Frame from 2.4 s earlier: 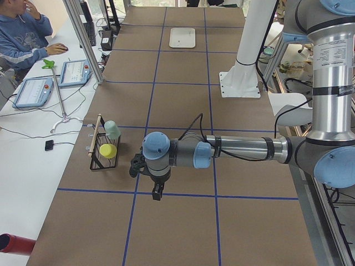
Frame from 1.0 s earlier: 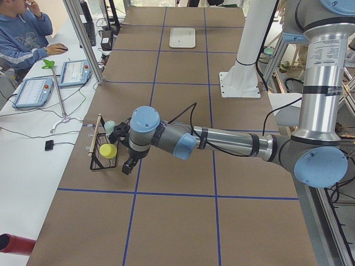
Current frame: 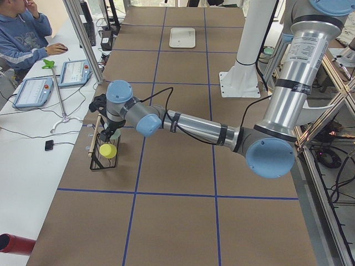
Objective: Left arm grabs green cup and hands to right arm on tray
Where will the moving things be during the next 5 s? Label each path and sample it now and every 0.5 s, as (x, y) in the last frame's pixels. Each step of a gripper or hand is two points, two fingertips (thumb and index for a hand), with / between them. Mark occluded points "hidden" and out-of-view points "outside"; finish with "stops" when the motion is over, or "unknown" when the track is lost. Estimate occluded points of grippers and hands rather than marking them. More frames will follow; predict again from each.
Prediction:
pale green cup: (112, 130) (112, 130) (112, 130) (112, 130) (112, 129) (112, 128) (109, 121) (107, 113) (113, 102) hidden hidden
left gripper: (103, 140)/(106, 134) (104, 137)/(107, 131) (104, 134)/(107, 128) (104, 132)/(107, 125) (105, 130)/(107, 125) (104, 128)/(107, 123) (102, 121)/(105, 116) (100, 113)/(103, 109) (107, 104)/(111, 99) (120, 85)/(124, 81) (133, 64)/(138, 61)
human hand on the left: (27, 7)/(24, 1) (46, 13)/(46, 9) (65, 19)/(68, 17) (85, 26)/(90, 25) (87, 26)/(93, 25) (86, 26)/(92, 24) (81, 26)/(87, 24) (77, 26)/(83, 24) (51, 34)/(54, 36) outside outside

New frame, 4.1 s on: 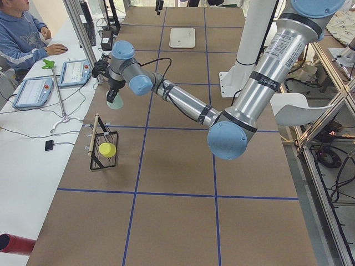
left gripper: (109, 101)/(113, 96) (123, 80)/(127, 76) (137, 59)/(141, 56) (150, 38)/(156, 35) (161, 32)/(166, 30) (167, 25)/(172, 24) (171, 22)/(175, 20) (173, 23)/(177, 19) (176, 23)/(178, 18) stops
right gripper: (158, 15)/(159, 13) (159, 15)/(160, 13) (161, 15)/(161, 12) (162, 14)/(163, 12) (166, 17)/(167, 14) (171, 18)/(172, 15) (174, 19)/(175, 15) (176, 20)/(177, 15) (178, 21)/(179, 15) stops

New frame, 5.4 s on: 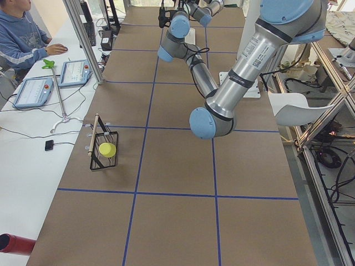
left gripper: (177, 24)/(179, 18) (177, 25)/(179, 16) (177, 25)/(179, 16) (177, 25)/(179, 16) (176, 28)/(178, 19) (175, 30)/(177, 22) (173, 33)/(176, 25) (168, 52)/(170, 44) (162, 70)/(164, 63) (156, 105)/(158, 98) (150, 140)/(152, 133)
right gripper: (179, 21)/(180, 16) (179, 20)/(180, 15) (179, 18)/(180, 14) (178, 18)/(179, 13) (175, 18)/(176, 14) (171, 18)/(171, 14) (168, 18)/(167, 14) (162, 20)/(162, 17) (159, 21)/(161, 18) (165, 21)/(166, 18) (171, 20)/(172, 17)

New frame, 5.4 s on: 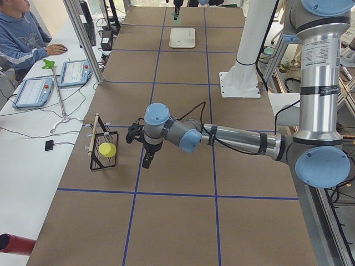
pale green cup: (176, 19) (177, 23) (179, 27) (180, 30) (181, 33) (181, 36) stops
left gripper: (145, 168)/(147, 161) (165, 191)/(166, 183) (178, 206)/(179, 198) stops
right gripper: (175, 20)/(176, 17) (177, 24)/(178, 21) (179, 28)/(180, 25) (180, 31)/(181, 28) (181, 34)/(181, 31) (180, 37)/(181, 34) (178, 31)/(179, 28) (176, 24)/(177, 21) outside outside outside
human hand on the right: (60, 45)/(67, 49) (60, 46)/(67, 49) (60, 46)/(68, 49) (60, 46)/(68, 49) (60, 46)/(68, 49) (60, 46)/(68, 49) (60, 46)/(68, 49) (60, 45)/(68, 49) (60, 45)/(68, 49) (60, 45)/(68, 49) (54, 41)/(61, 42)

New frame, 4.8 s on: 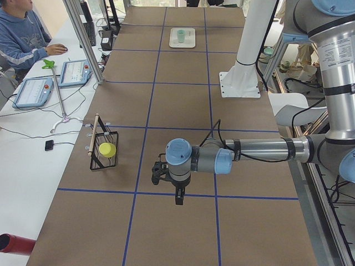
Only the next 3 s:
human hand on the left: outside outside (25, 12)/(24, 6) (24, 13)/(23, 8) (25, 13)/(23, 8) (30, 17)/(29, 11) (53, 39)/(59, 38)
human hand on the right: (60, 45)/(68, 49) (42, 31)/(47, 30) (24, 17)/(27, 11) (17, 15)/(20, 7) (17, 15)/(20, 7) (23, 18)/(27, 11) (51, 39)/(59, 37)

